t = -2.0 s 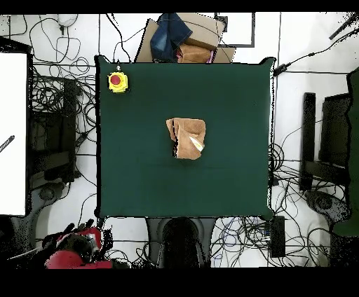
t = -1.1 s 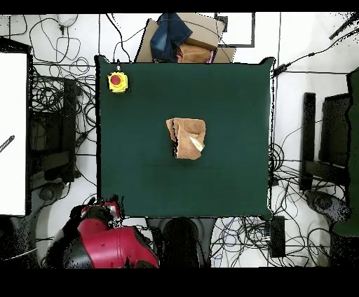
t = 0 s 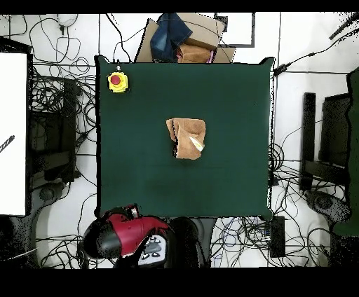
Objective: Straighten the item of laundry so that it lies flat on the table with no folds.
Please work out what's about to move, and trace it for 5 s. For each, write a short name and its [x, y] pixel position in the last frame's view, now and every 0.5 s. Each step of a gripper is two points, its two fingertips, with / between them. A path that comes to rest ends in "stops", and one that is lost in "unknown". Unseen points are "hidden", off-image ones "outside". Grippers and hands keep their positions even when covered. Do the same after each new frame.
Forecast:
gripper: [122, 207]/[133, 204] [128, 205]/[138, 202] [131, 205]/[141, 202] [136, 198]/[146, 196] [145, 181]/[155, 179] [149, 159]/[159, 158] [152, 152]/[162, 150] [157, 147]/[167, 146] [162, 146]/[172, 145] [169, 147]/[178, 146] [169, 146]/[178, 146]

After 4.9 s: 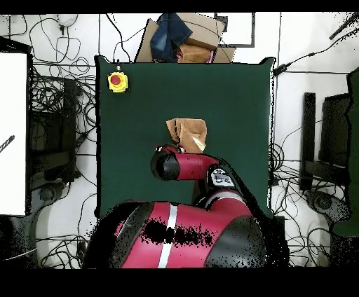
gripper: [168, 146]/[178, 146] [168, 140]/[177, 140] [171, 134]/[181, 134] [175, 136]/[185, 135] [174, 138]/[184, 137] [173, 139]/[183, 138] [175, 136]/[184, 136] [176, 135]/[185, 134] [178, 130]/[187, 129] [184, 124]/[193, 123] [184, 125]/[194, 124]

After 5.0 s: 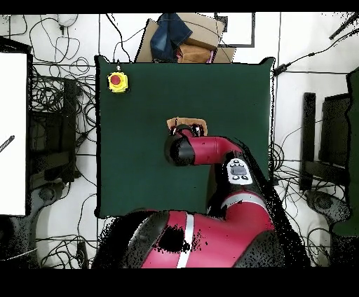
gripper: [184, 125]/[194, 124] [179, 126]/[189, 125] [178, 127]/[188, 126] [177, 130]/[187, 129] [175, 134]/[184, 132] [175, 133]/[184, 132] [182, 131]/[191, 129] [181, 130]/[190, 128] [178, 129]/[187, 127] [180, 128]/[189, 126] [182, 126]/[192, 124]

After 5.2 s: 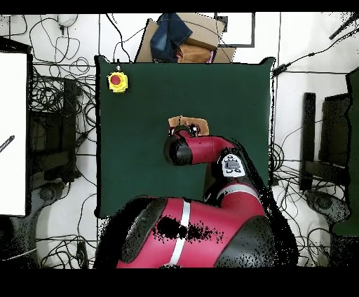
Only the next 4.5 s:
gripper: [182, 125]/[192, 124] [182, 123]/[192, 121] [181, 122]/[191, 121] [180, 129]/[189, 127] [179, 133]/[187, 131] [179, 133]/[188, 131] [180, 132]/[189, 130] [185, 130]/[185, 130] [184, 129]/[184, 129] [185, 137]/[186, 137]

